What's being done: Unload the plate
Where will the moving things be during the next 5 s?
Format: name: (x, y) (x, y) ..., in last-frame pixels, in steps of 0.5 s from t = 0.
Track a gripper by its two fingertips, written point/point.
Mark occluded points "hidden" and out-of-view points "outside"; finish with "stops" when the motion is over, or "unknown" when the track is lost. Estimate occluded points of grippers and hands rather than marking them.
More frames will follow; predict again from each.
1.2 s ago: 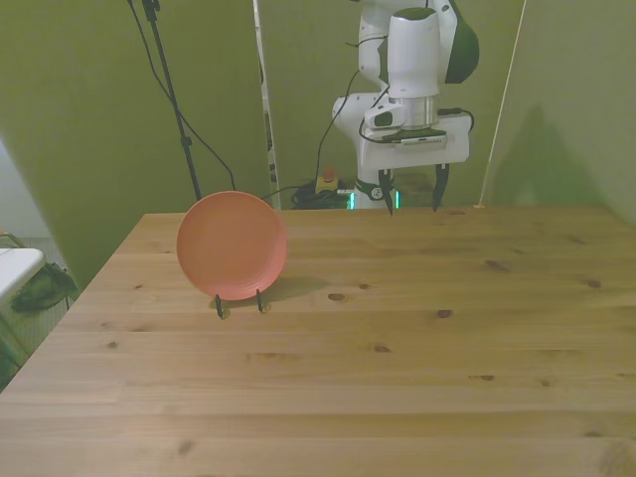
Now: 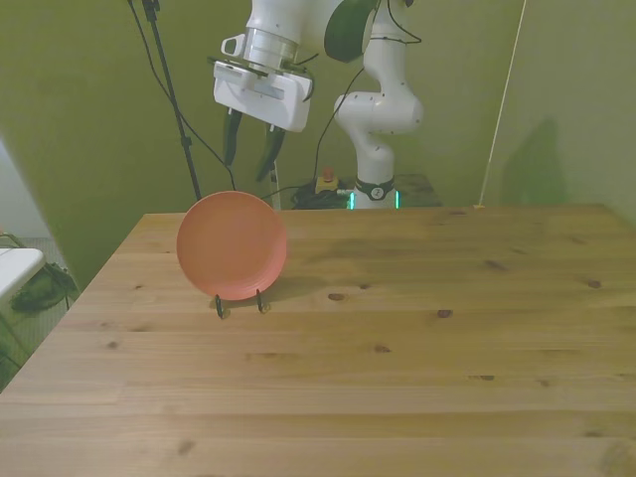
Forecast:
orange plate: (232, 245) (232, 245) (232, 245) (232, 245) (232, 245) (232, 245) (232, 245) (236, 247) (236, 243) (248, 257) (273, 286)
gripper: (233, 162)/(263, 177) (203, 165)/(222, 180) (219, 176)/(236, 191) (208, 192)/(220, 215) (223, 193)/(237, 220) (220, 196)/(234, 226) (225, 199)/(236, 221) (228, 204)/(233, 216) (228, 204)/(228, 205) (220, 184)/(220, 185) (269, 252)/(270, 252)

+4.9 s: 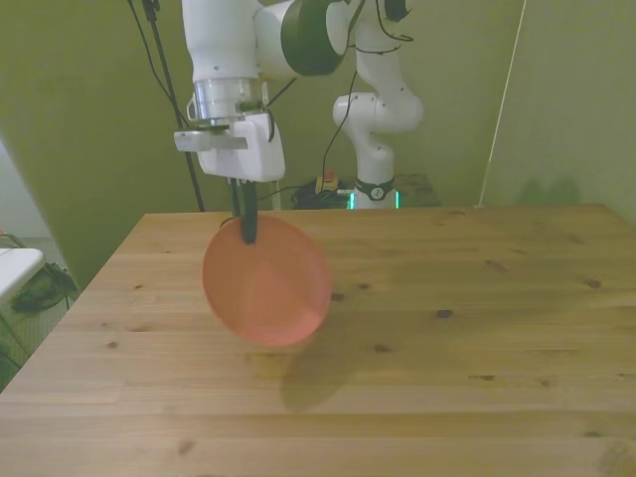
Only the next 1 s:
orange plate: (266, 280) (301, 307) (336, 334)
gripper: (253, 241)/(253, 241) (305, 290)/(306, 290) (307, 306)/(307, 306)

